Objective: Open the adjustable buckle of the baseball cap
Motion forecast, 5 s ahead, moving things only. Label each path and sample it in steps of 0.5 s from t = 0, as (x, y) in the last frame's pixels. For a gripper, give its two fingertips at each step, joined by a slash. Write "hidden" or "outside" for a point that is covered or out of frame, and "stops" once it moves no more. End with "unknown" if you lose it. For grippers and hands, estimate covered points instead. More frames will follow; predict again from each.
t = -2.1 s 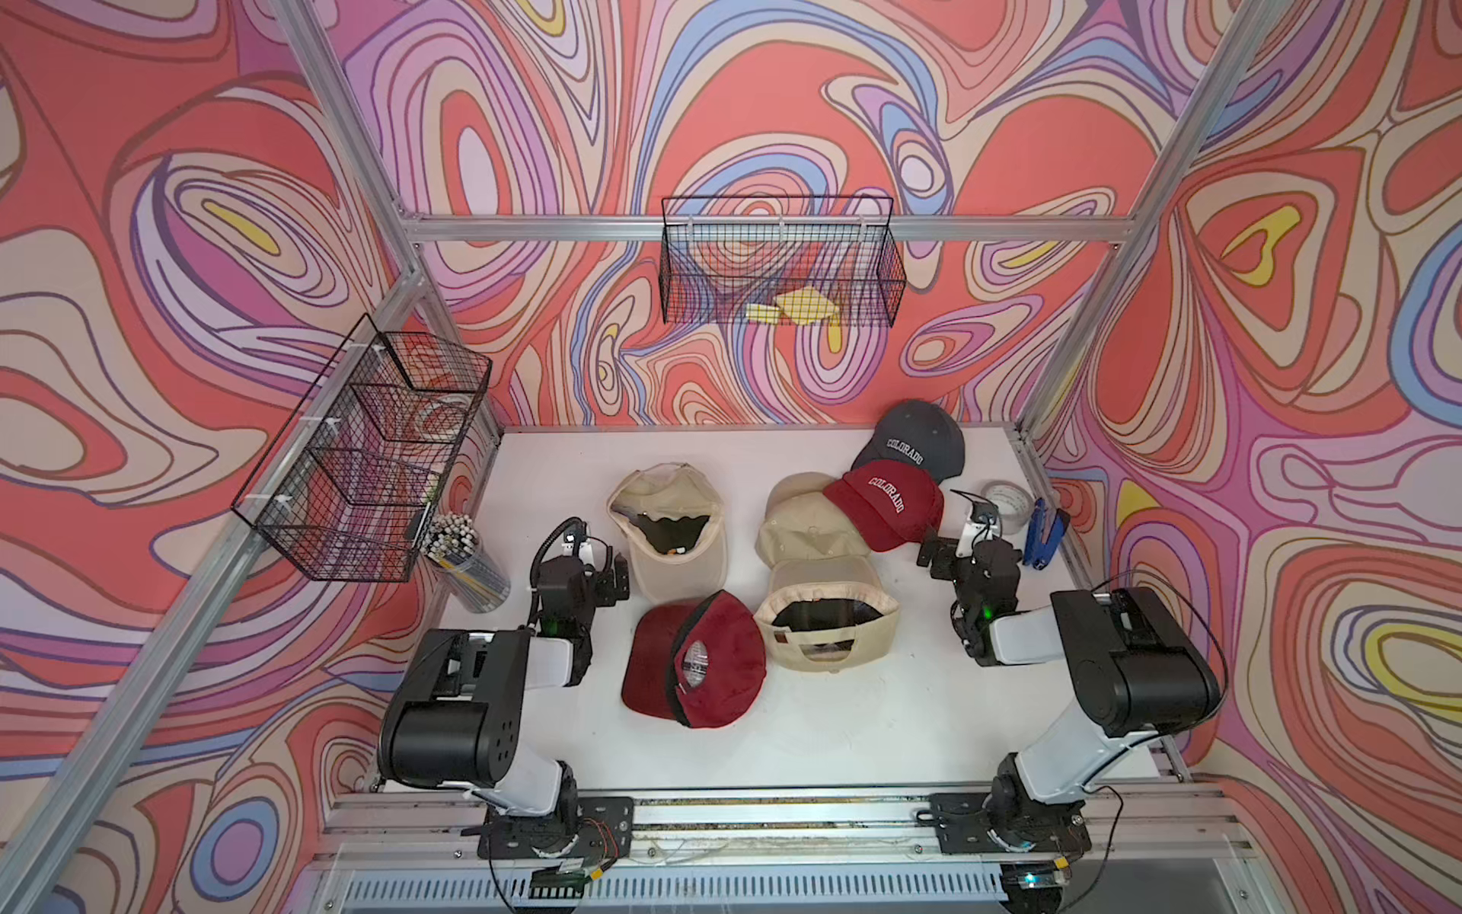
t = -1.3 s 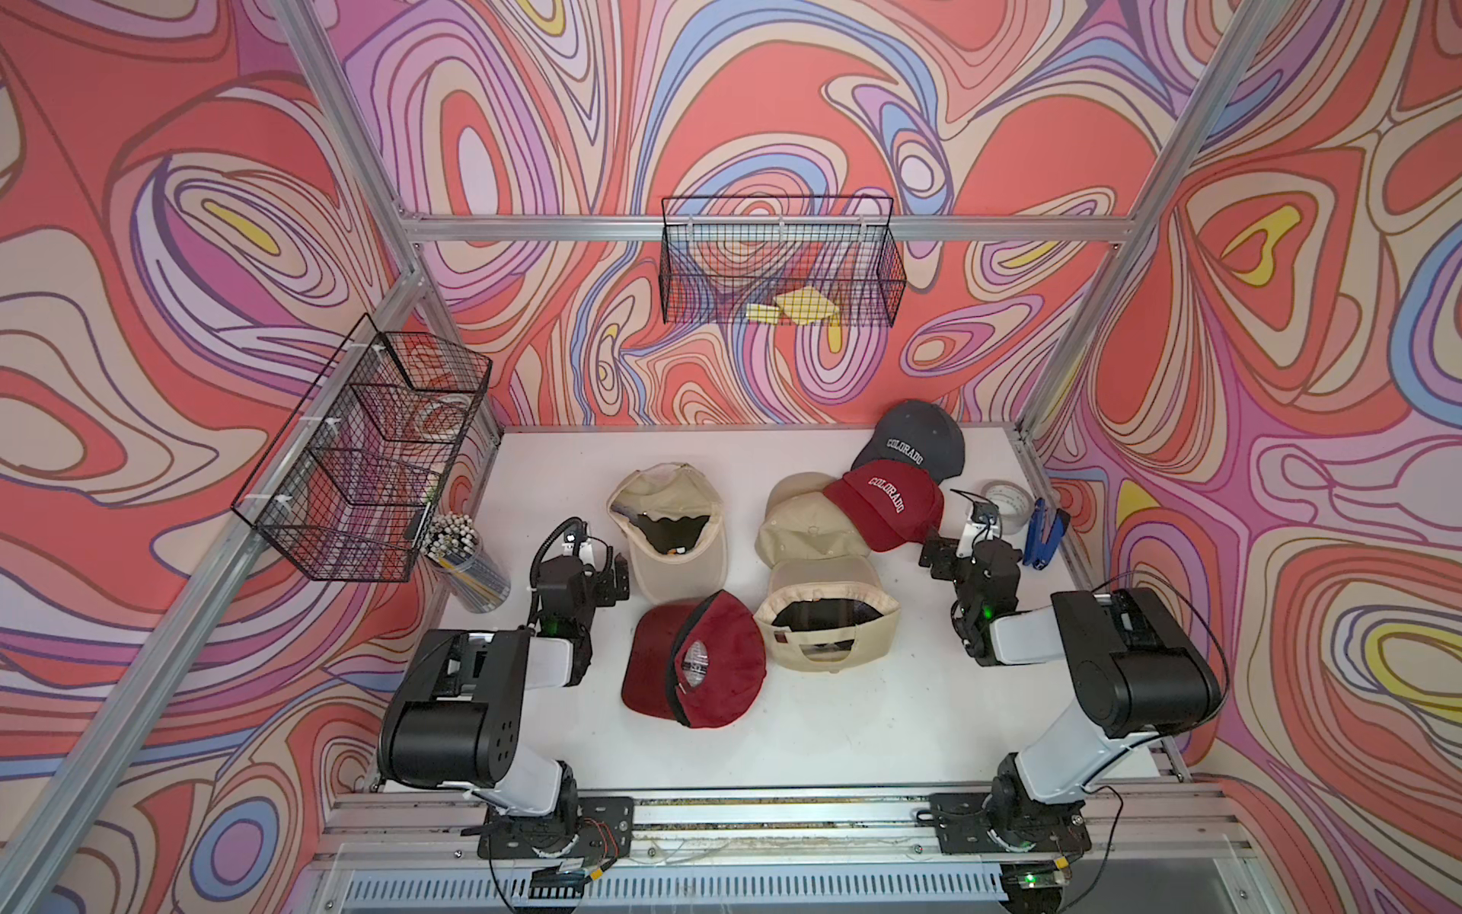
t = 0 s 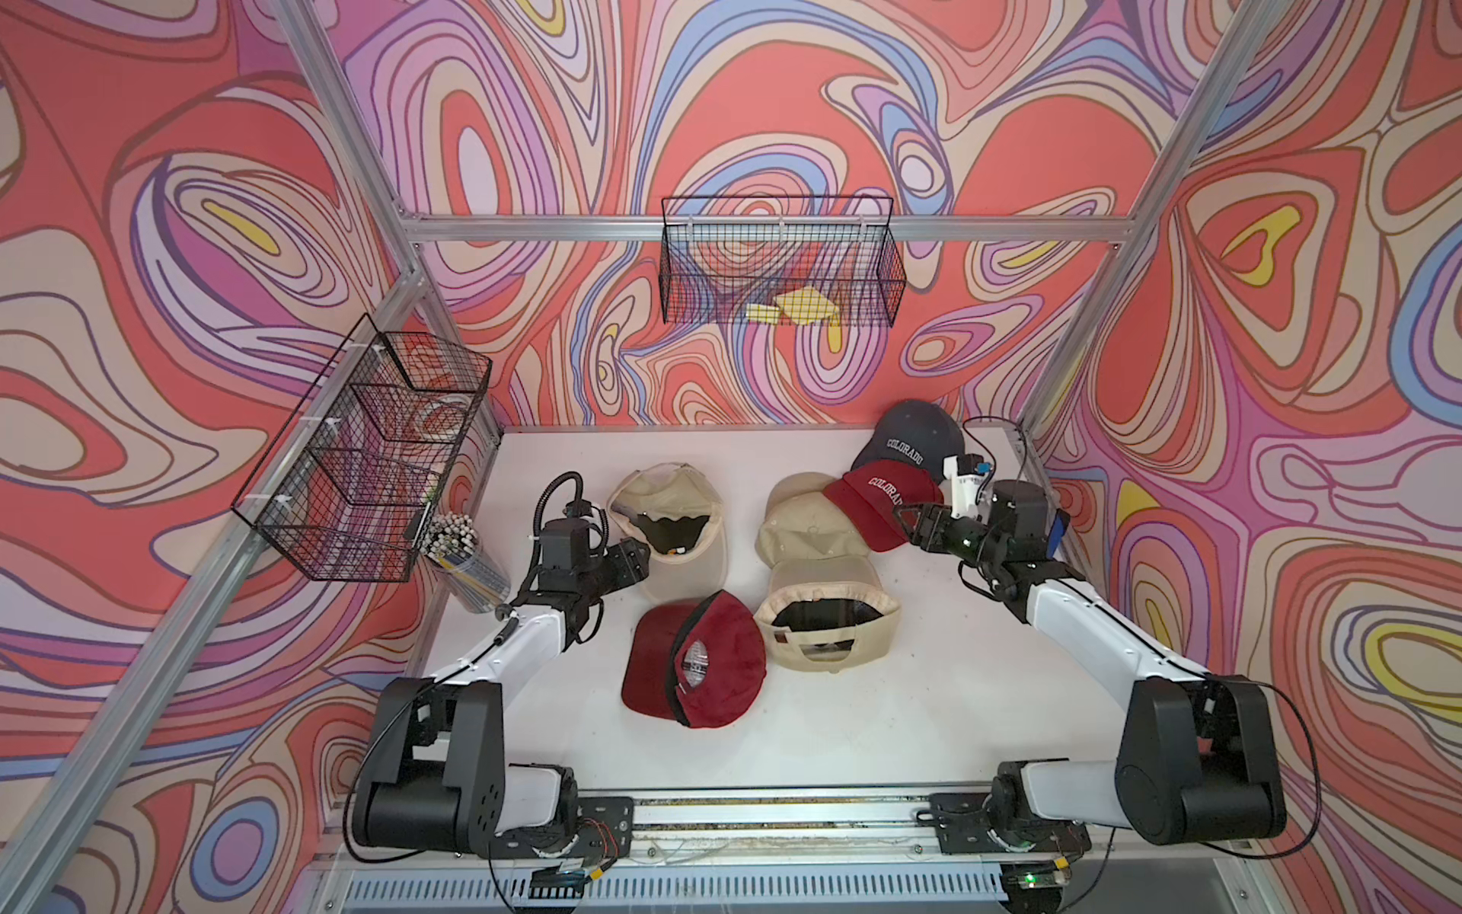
beige baseball cap: (669, 528) (667, 521) (699, 504) (731, 488) (753, 483) (790, 493) (781, 508) (790, 510) (792, 512) (809, 501) (846, 475)
robot's left gripper: (617, 560)/(648, 548) (643, 538)/(644, 537) (650, 508)/(652, 508) (699, 521)/(701, 522) (705, 516)/(706, 517) (747, 531)/(749, 532) (743, 548)/(745, 550) (747, 557)/(749, 559) (746, 564)/(748, 566) (754, 567)/(756, 570) (735, 526)/(773, 563)
robot's right gripper: (894, 509)/(913, 512) (894, 507)/(903, 508) (872, 491)/(882, 487) (841, 478)/(846, 476) (838, 484)/(839, 489) (836, 483)/(839, 491) (831, 502)/(839, 507) (826, 490)/(832, 503) (849, 473)/(850, 490) (846, 470)/(846, 472) (831, 434)/(832, 432)

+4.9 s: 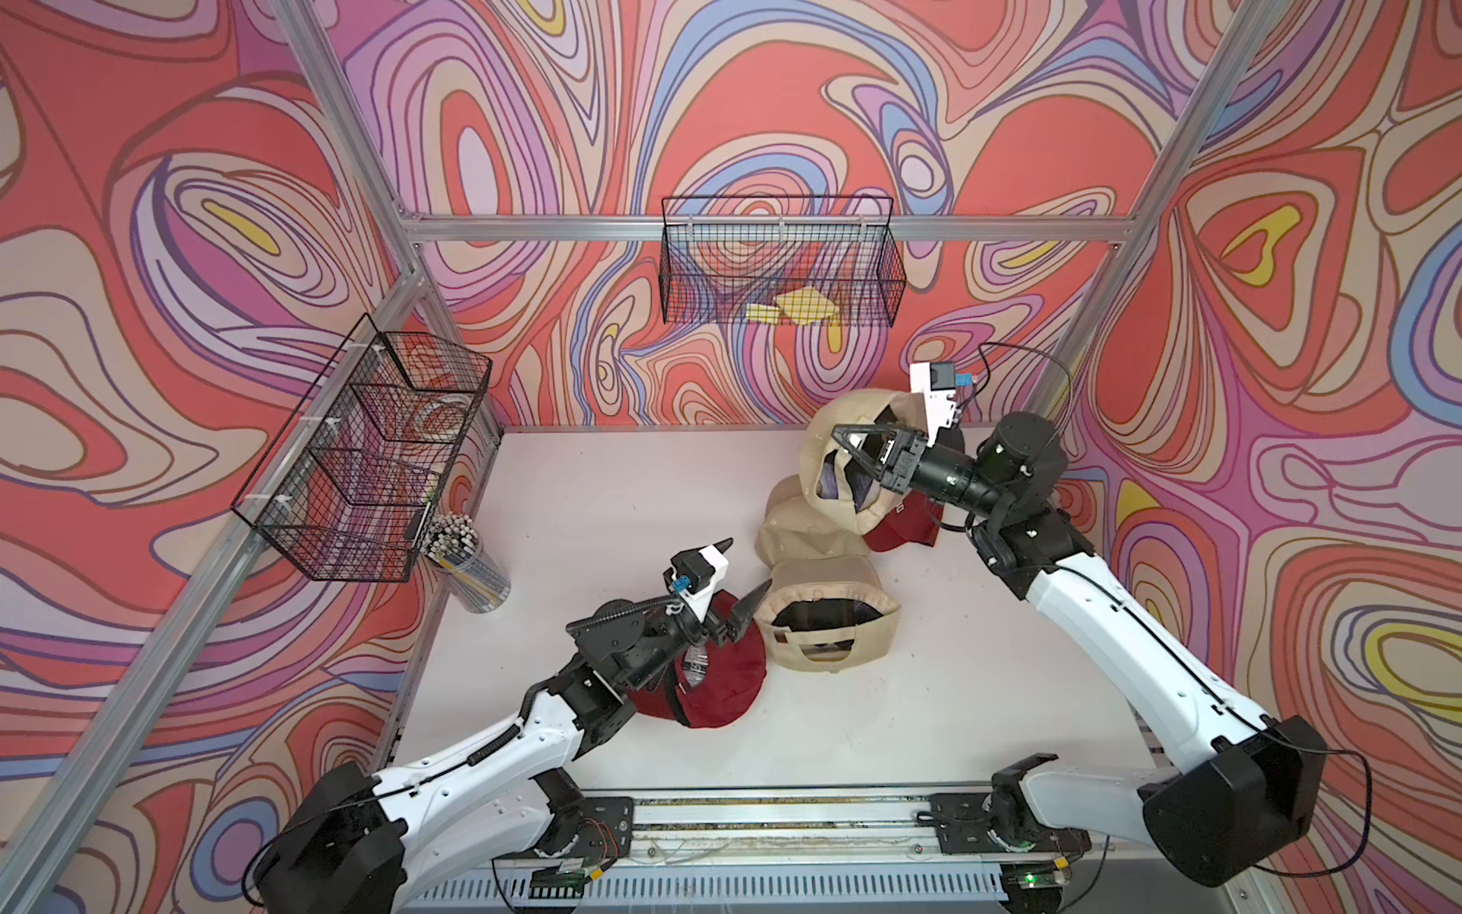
beige baseball cap: (857, 459) (802, 537) (804, 535) (783, 571) (777, 590) (768, 569) (768, 564) (769, 579) (770, 583) (764, 568) (747, 538)
robot's left gripper: (734, 540)/(771, 578) (770, 478)/(810, 520) (747, 461)/(781, 520) (759, 494)/(777, 550) (779, 524)/(785, 543) (769, 509)/(769, 510) (768, 503)/(769, 505) (777, 516)/(778, 517) (779, 519)/(780, 520) (768, 507)/(770, 509) (741, 477)/(743, 477)
robot's right gripper: (833, 431)/(834, 430) (817, 475)/(818, 472) (803, 501)/(804, 498) (789, 529)/(789, 526) (783, 538)/(783, 534) (786, 517)/(794, 498) (808, 481)/(818, 469) (802, 492)/(811, 476) (791, 500)/(795, 492) stops

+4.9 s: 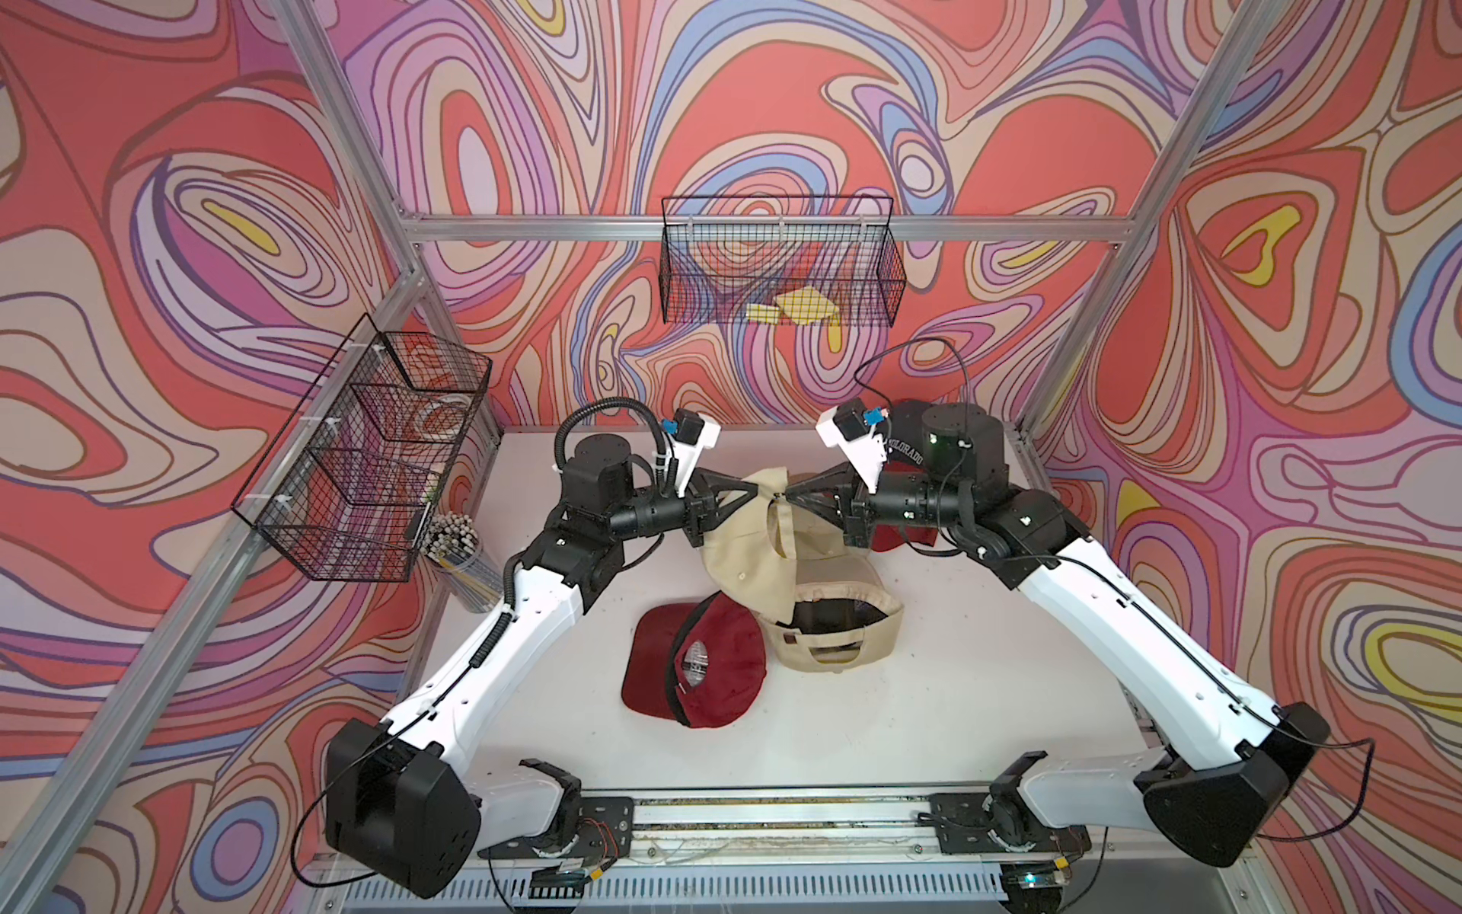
beige baseball cap: (752, 544) (731, 516) (733, 510) (732, 515) (729, 519) (745, 544) (740, 548) (740, 548) (738, 545) (729, 537) (725, 526)
robot's left gripper: (753, 485)/(754, 486) (720, 459)/(722, 460) (727, 457)/(727, 457) (730, 459)/(730, 459) (726, 457)/(736, 464) (712, 459)/(729, 479) (708, 461)/(724, 490) (719, 478)/(732, 510) (733, 483)/(743, 506) (730, 472)/(731, 473) (723, 466)/(723, 467)
robot's right gripper: (788, 495)/(788, 494) (784, 501)/(797, 478) (758, 494)/(769, 484) (754, 492)/(756, 490) (746, 484)/(746, 484) (745, 491)/(745, 491) stops

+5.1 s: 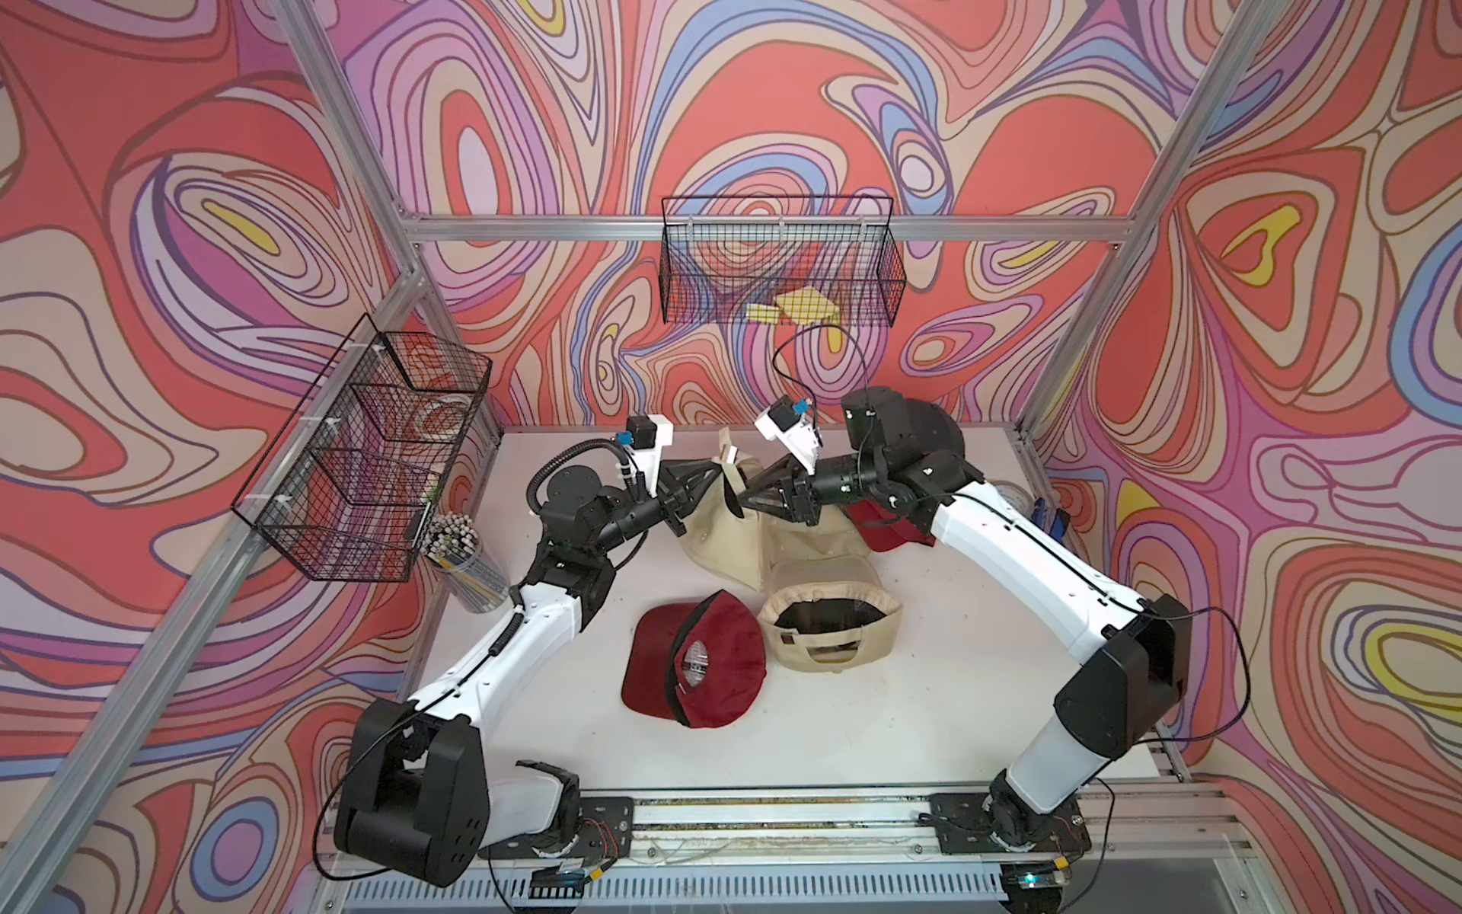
beige baseball cap: (724, 523) (726, 526) (733, 535) (749, 546) (744, 552) (738, 558) (729, 551) stops
robot's left gripper: (721, 463)/(722, 463) (724, 466)/(724, 467) (734, 472)/(735, 474) (745, 479)/(749, 485) (743, 477)/(754, 499) (746, 482)/(750, 491) (744, 482)/(745, 484) (726, 471)/(727, 473) (733, 478)/(734, 480) stops
robot's right gripper: (740, 501)/(744, 491) (764, 473)/(778, 456) (759, 478)/(777, 460) (763, 475)/(764, 474) (754, 495)/(754, 494) (749, 502)/(749, 501) (746, 502)/(758, 483) (756, 483)/(769, 466) (745, 487)/(751, 478) (741, 493)/(743, 488) (738, 494)/(742, 487)

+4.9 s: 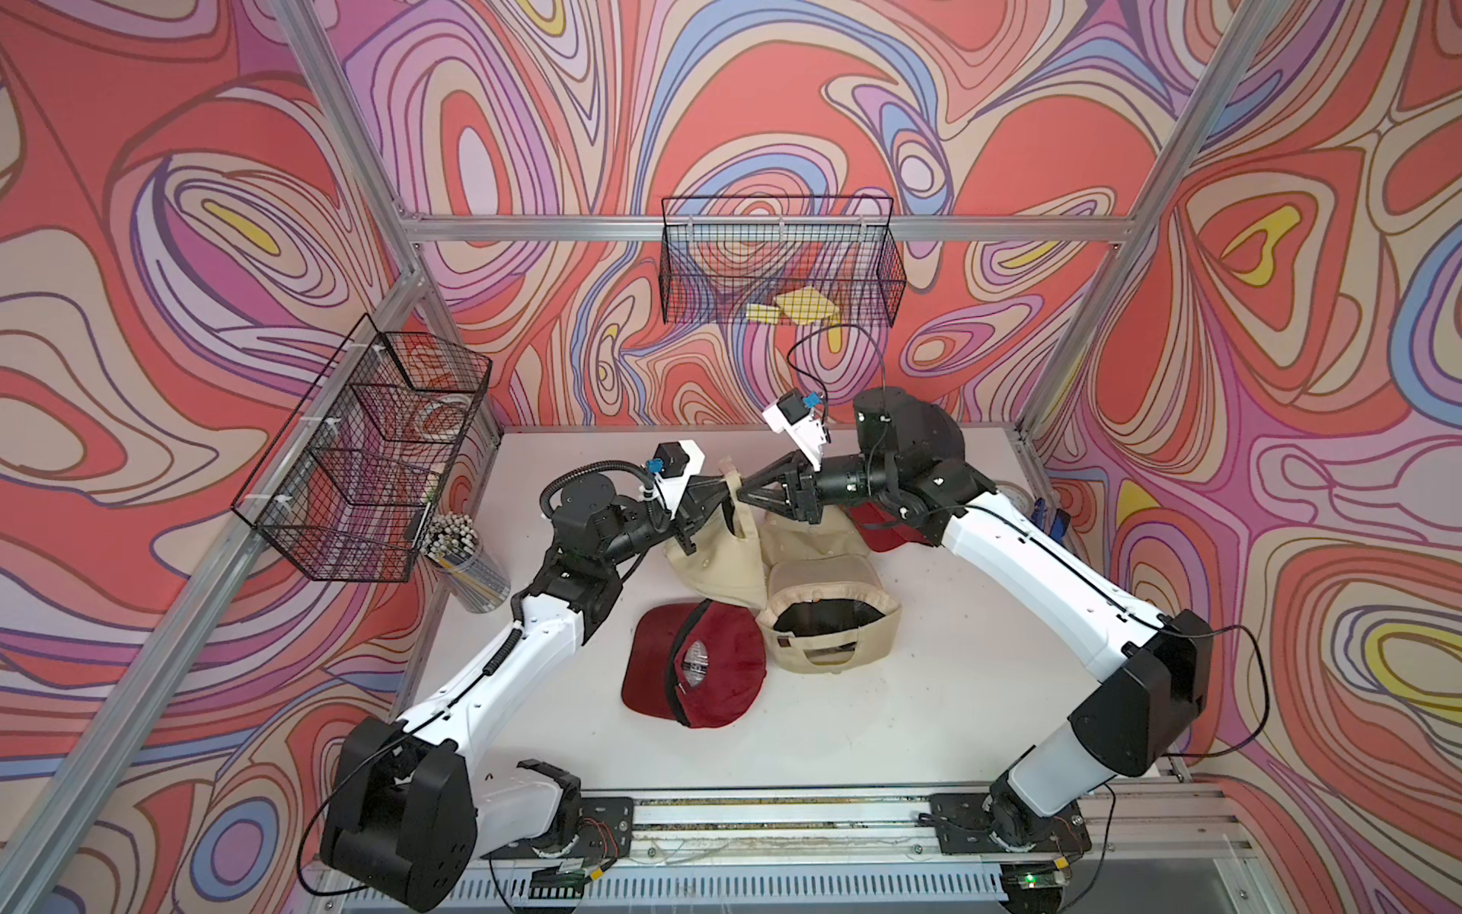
beige baseball cap: (720, 544) (720, 543) (713, 535) (679, 506) (637, 496) (603, 519) (576, 540) stops
robot's left gripper: (735, 480)/(736, 482) (736, 481)/(738, 483) (724, 467)/(726, 468) (680, 437)/(681, 438) (607, 425)/(609, 426) (585, 443)/(598, 443) (577, 450)/(601, 445) (728, 471)/(755, 484) (686, 565)/(717, 575) (698, 604)/(727, 614) (701, 613)/(724, 622)
robot's right gripper: (738, 495)/(742, 488) (736, 493)/(738, 491) (734, 492)/(734, 492) (728, 513)/(740, 492) (731, 503)/(757, 472) (732, 503)/(758, 471) (733, 504)/(761, 473) (746, 496)/(784, 472) (794, 496)/(837, 491) stops

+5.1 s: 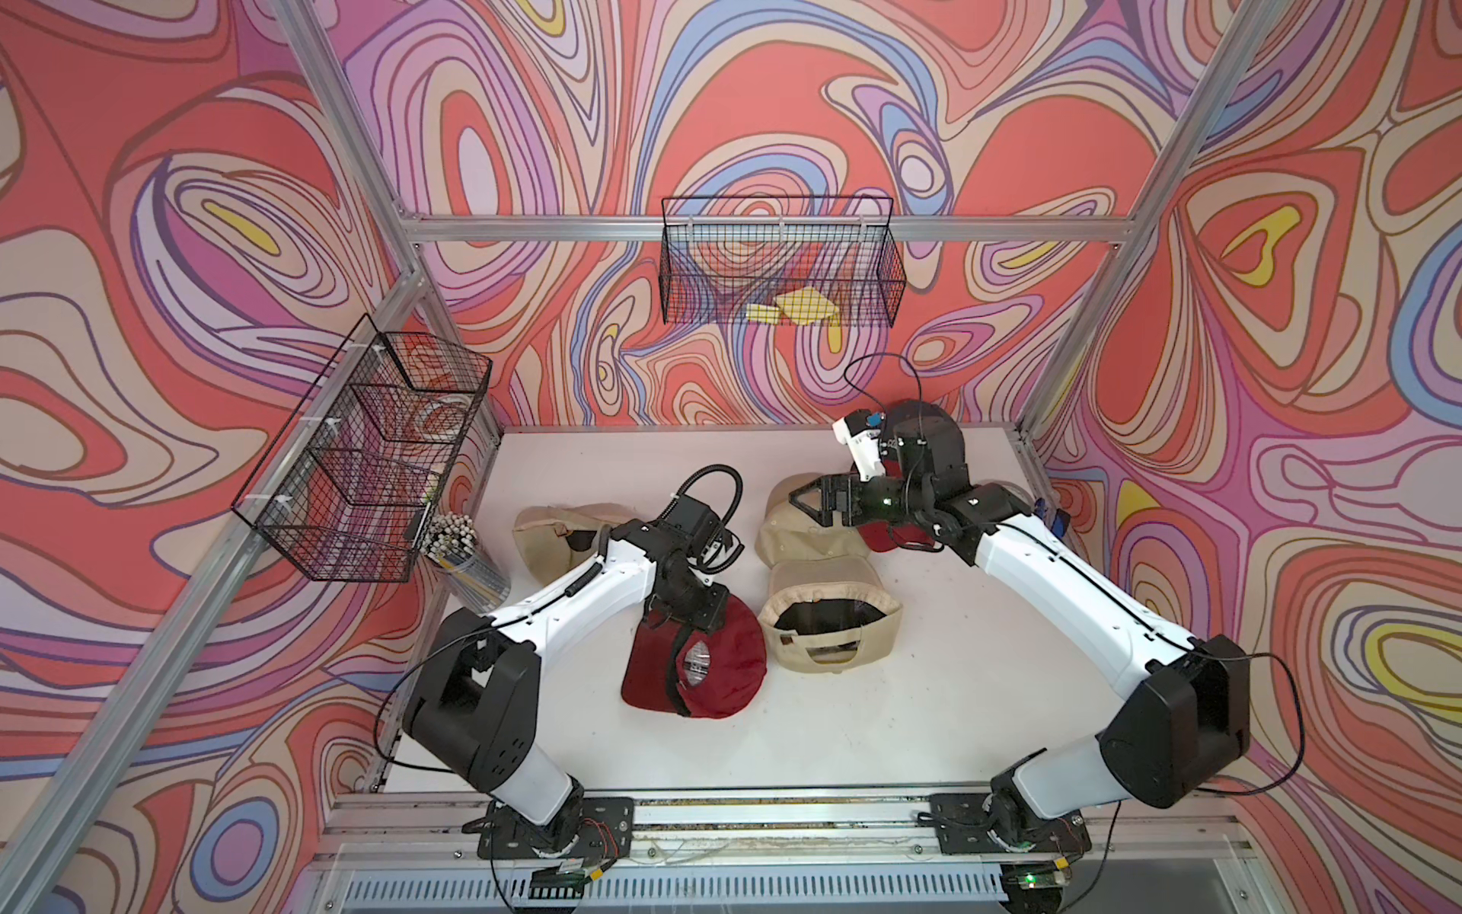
dark red baseball cap: (694, 656) (697, 667) (697, 666) (697, 665) (701, 666) (704, 667) (707, 669) (708, 671) stops
robot's left gripper: (704, 619)/(722, 626) (716, 553)/(717, 554) (693, 597)/(720, 606) (696, 618)/(719, 627) (702, 628)/(723, 637) (711, 639)/(724, 646) (721, 636)/(722, 637) (714, 630)/(733, 639) (707, 635)/(732, 650) (691, 638)/(720, 656) (687, 636)/(720, 653)

